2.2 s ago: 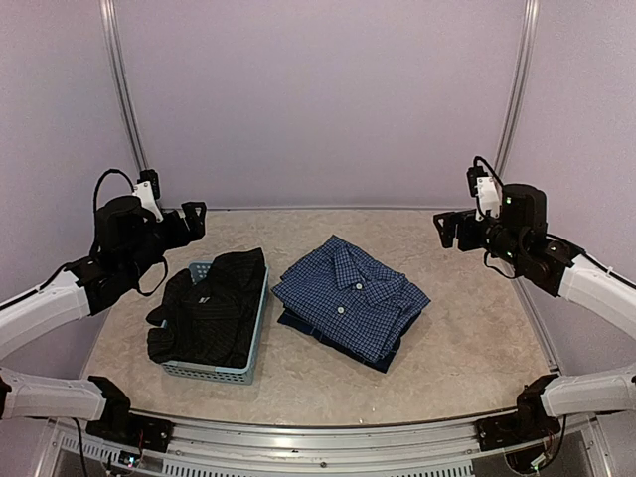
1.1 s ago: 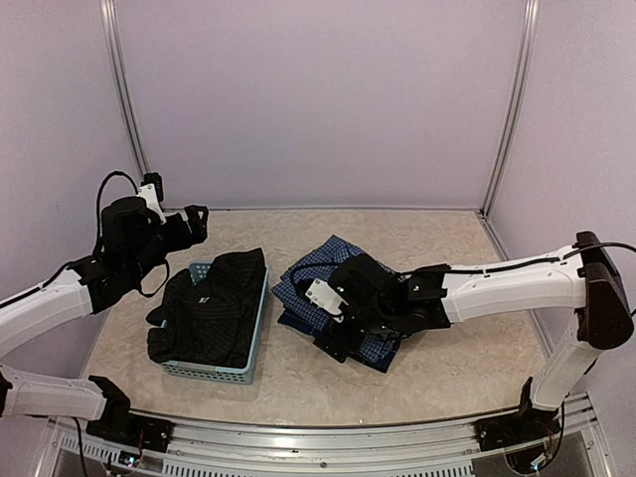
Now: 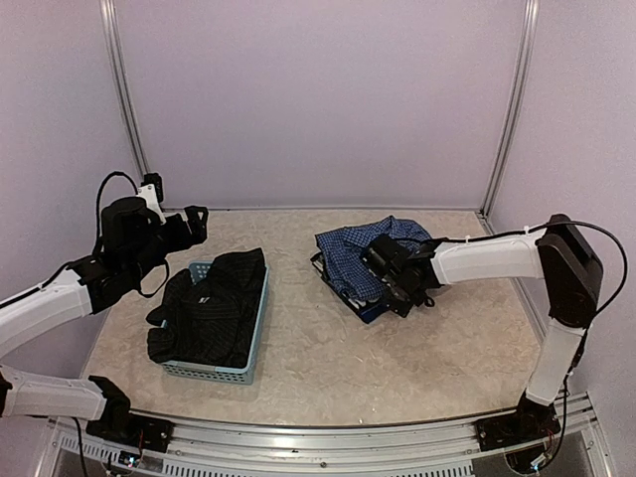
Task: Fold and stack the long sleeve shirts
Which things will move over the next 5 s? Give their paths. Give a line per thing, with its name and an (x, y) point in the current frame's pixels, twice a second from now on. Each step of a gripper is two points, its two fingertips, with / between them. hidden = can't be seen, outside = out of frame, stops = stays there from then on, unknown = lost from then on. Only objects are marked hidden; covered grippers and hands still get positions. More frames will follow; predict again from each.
blue checked folded shirt: (376, 256) (378, 257) (392, 251) (419, 236) (427, 231) stops
dark navy folded shirt: (377, 275) (378, 275) (391, 268) (417, 251) (425, 244) stops
black pinstriped long sleeve shirt: (210, 312) (210, 312) (210, 312) (210, 312) (210, 312) (210, 312) (210, 312) (210, 312) (211, 312) (212, 312) (217, 298)
robot's left gripper: (170, 220)/(206, 210) (170, 221)/(206, 211) (171, 221)/(207, 212) (172, 221)/(207, 212) (179, 224)/(214, 215) (194, 238)/(230, 232) (199, 267)/(232, 260) (187, 302)/(224, 293) (195, 314)/(219, 312) (217, 303)/(219, 303) (226, 242)/(228, 242)
robot's right gripper: (398, 300)/(420, 266) (316, 295)/(340, 259) (340, 276)/(363, 246) (380, 235)/(407, 216) (364, 230)/(395, 213) (372, 257)/(403, 242) (378, 266)/(409, 253) (376, 277)/(406, 264) stops

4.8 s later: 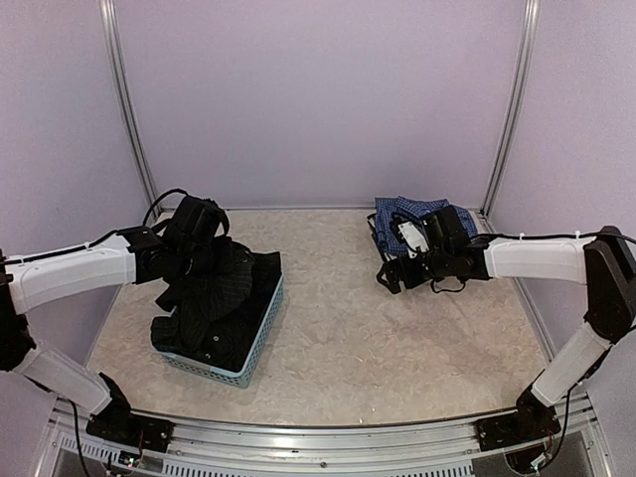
black pinstriped long sleeve shirt: (218, 305) (216, 285) (287, 210) (316, 271) (328, 298) (328, 298) (328, 297) (369, 282) (423, 264) (471, 256) (449, 284)
light blue plastic basket: (220, 323) (220, 323) (220, 323) (220, 323) (220, 323) (220, 323) (220, 323) (220, 323) (220, 323) (220, 322) (227, 308)
robot's left gripper: (226, 256)/(227, 256) (231, 192)/(233, 191) (314, 101)/(315, 100) (375, 204)/(386, 205) (308, 221)/(344, 230) (235, 222)/(273, 221) (226, 235)/(264, 234) (221, 242)/(260, 240) (196, 257)/(235, 252) (185, 275)/(216, 272) (190, 283)/(198, 283)
robot's right gripper: (377, 279)/(408, 266) (378, 282)/(409, 270) (394, 261)/(426, 254) (447, 230)/(481, 232) (392, 270)/(422, 259) (323, 289)/(350, 268) (338, 295)/(342, 291) (422, 208)/(422, 208) (490, 191)/(491, 191) (542, 180)/(543, 180) (505, 209)/(505, 208)

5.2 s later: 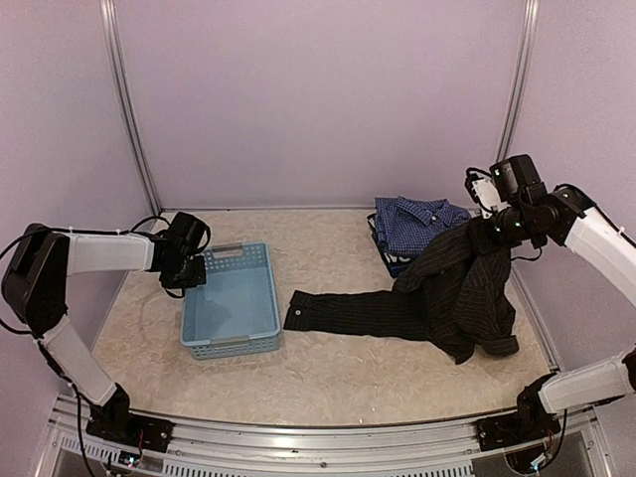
black pinstriped long sleeve shirt: (437, 298) (429, 303) (428, 303) (428, 303) (427, 304) (426, 304) (426, 305) (425, 305) (425, 305) (410, 281) (392, 264)
light blue plastic basket: (231, 301) (217, 272) (199, 260) (191, 259) (190, 259) (186, 255) (182, 248) (177, 240) (174, 229) stops
robot's left gripper: (188, 279)/(190, 279) (174, 252)/(175, 252) (149, 243)/(162, 242) (147, 237)/(175, 234) (210, 275)/(244, 275) (199, 303)/(232, 299) (167, 306)/(197, 295) (145, 289)/(172, 273) (119, 272)/(147, 256) (179, 244)/(212, 232) (282, 273)/(312, 288)
robot's right gripper: (473, 236)/(474, 236) (441, 245)/(442, 245) (434, 249)/(435, 249) (426, 253)/(427, 252) (420, 254)/(421, 254) (414, 257)/(414, 257) (412, 258)/(412, 258) (410, 261)/(411, 260) (414, 261)/(414, 261) (421, 223)/(422, 222) (441, 180)/(442, 180)

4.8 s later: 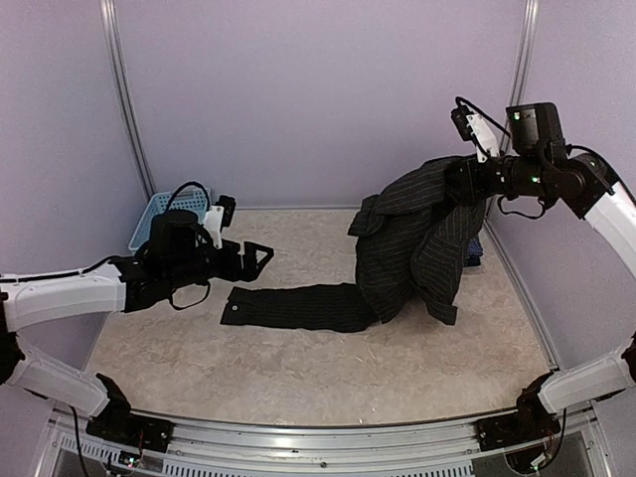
black pinstriped long sleeve shirt: (392, 254) (393, 278) (391, 287) (387, 294) (383, 301) (376, 300) (352, 291) (339, 285) (334, 286) (325, 239) (326, 231)
robot's left gripper: (241, 247)/(272, 253) (328, 295)/(353, 315) (347, 268)/(374, 291) (363, 240)/(386, 270) (377, 264)/(389, 284) (359, 259)/(359, 259) (327, 225)/(327, 225) (322, 221)/(322, 221) (312, 229)/(312, 229) (271, 175)/(271, 175) (257, 158)/(258, 158)
robot's right gripper: (443, 176)/(444, 176) (433, 205)/(433, 205) (424, 221)/(425, 221) (411, 238)/(412, 238) (409, 240)/(409, 240) (408, 242)/(423, 236) (406, 279)/(429, 268) (353, 332)/(378, 322) (350, 320)/(351, 319) (437, 186)/(437, 186) (445, 177)/(445, 177)

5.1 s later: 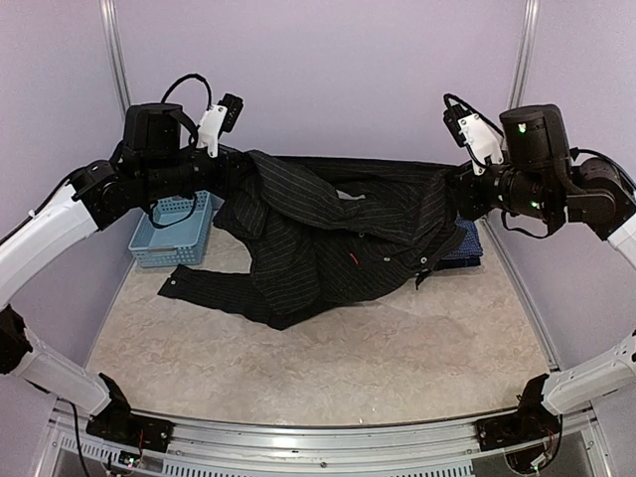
black pinstriped long sleeve shirt: (326, 231) (370, 286) (380, 300) (380, 300) (372, 292) (355, 271) (348, 251) (349, 235) (352, 248) (353, 261) (353, 263)
robot's left gripper: (257, 163)/(258, 163) (277, 280)/(283, 286) (294, 307)/(307, 322) (289, 323)/(295, 330) (291, 318)/(291, 318) (252, 212)/(252, 212) (245, 185)/(245, 185) (217, 161)/(217, 161) (202, 137)/(202, 137) (216, 153)/(216, 153) (221, 173)/(221, 173)
robot's right gripper: (448, 177)/(449, 177) (473, 202)/(473, 201) (475, 215)/(476, 214) (475, 214)/(475, 214) (479, 215)/(479, 215) (483, 188)/(484, 188) (490, 157)/(490, 156) (512, 143)/(512, 143) (548, 119)/(548, 119) (499, 160)/(499, 160) (488, 176)/(488, 176)

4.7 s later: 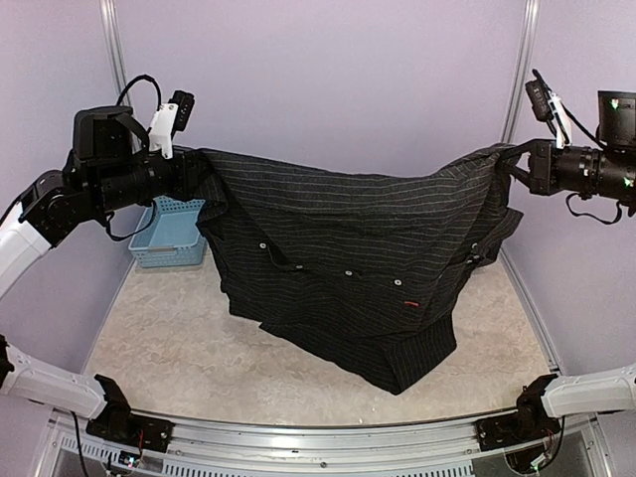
black pinstriped long sleeve shirt: (355, 258) (352, 267) (351, 268) (351, 258) (350, 252) (338, 266) (334, 269) (337, 270) (338, 275) stops
robot's left gripper: (217, 161)/(217, 161) (219, 179)/(219, 179) (215, 177)/(215, 177) (229, 179)/(229, 179) (191, 139)/(191, 139) (214, 133)/(214, 133) (243, 176)/(243, 176) (235, 208)/(256, 207) (210, 222)/(239, 220) (221, 281)/(249, 285) (221, 289)/(249, 292)
robot's right gripper: (497, 158)/(497, 158) (485, 181)/(486, 181) (475, 183)/(476, 183) (475, 179)/(476, 179) (523, 142)/(523, 142) (500, 153)/(501, 153) (437, 184)/(437, 184) (402, 199)/(432, 193) (414, 232)/(444, 222) (404, 323)/(426, 313) (400, 339)/(415, 333)

